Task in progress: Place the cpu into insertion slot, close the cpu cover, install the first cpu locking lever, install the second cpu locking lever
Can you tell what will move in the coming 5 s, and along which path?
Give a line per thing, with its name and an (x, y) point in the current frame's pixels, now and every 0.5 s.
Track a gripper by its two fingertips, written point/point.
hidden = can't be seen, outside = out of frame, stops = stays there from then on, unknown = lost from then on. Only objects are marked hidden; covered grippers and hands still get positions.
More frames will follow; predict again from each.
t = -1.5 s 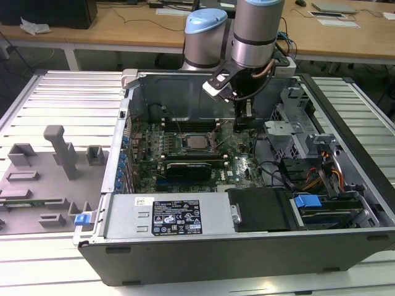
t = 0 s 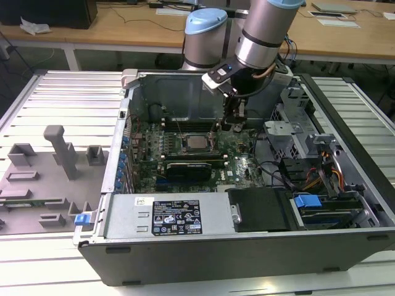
metal cpu cover: (212, 134) (208, 137) (203, 139) (199, 142) stops
gripper: (225, 130)/(225, 130) (224, 130)/(224, 130) (221, 130)/(221, 130) (218, 130)/(218, 130) (214, 130)/(214, 130) (212, 131)/(212, 130) (213, 131)/(213, 131) (208, 132)/(208, 132) (205, 135)/(205, 134) (202, 136)/(202, 136) (200, 137)/(200, 137)

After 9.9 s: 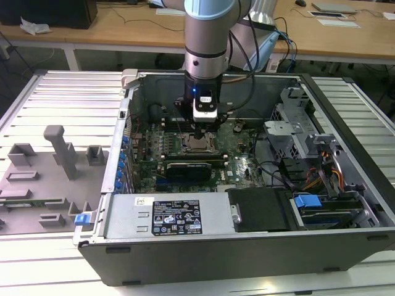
gripper: (199, 138)/(199, 138) (199, 138)/(199, 138) (199, 138)/(199, 138) (199, 138)/(199, 138) (199, 138)/(199, 138) (199, 139)/(199, 139) (199, 140)/(198, 140) (196, 141)/(195, 141) (191, 142)/(191, 142) (189, 143)/(189, 143) (188, 143)/(188, 144)

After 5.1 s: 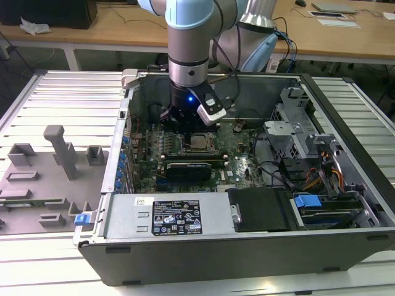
gripper: (188, 144)/(188, 144) (188, 144)/(187, 144) (188, 145)/(187, 145) (188, 144)/(187, 144) (188, 142)/(188, 142) (189, 141)/(189, 141) (197, 141)/(197, 141) (199, 140)/(198, 140) (199, 134)/(199, 134) stops

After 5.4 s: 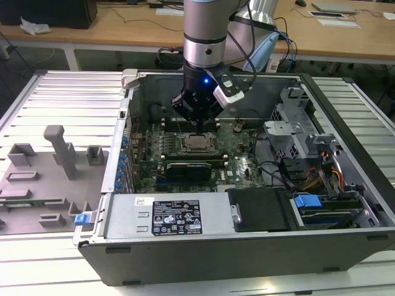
gripper: (199, 132)/(199, 132) (199, 132)/(199, 132) (199, 132)/(199, 132) (198, 132)/(197, 132) (194, 132)/(194, 132) (190, 132)/(190, 132) (185, 132)/(185, 132) (183, 132)/(183, 132) (183, 131)/(183, 131) (184, 128)/(183, 128) (181, 128)/(181, 128)

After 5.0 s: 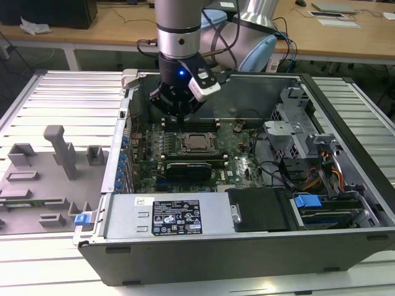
metal cpu locking lever: (180, 128) (180, 128) (180, 128) (180, 128) (180, 128) (182, 128) (183, 127) (184, 127) (187, 127) (190, 128) (193, 129)
gripper: (181, 128)/(181, 128) (175, 127)/(175, 127) (172, 123)/(172, 123) (170, 119)/(170, 119) (170, 117)/(169, 117) (171, 118)/(170, 118) (174, 118)/(174, 118) (180, 119)/(180, 119) (188, 119)/(188, 119) (193, 119)/(193, 119) (194, 119)/(194, 119)

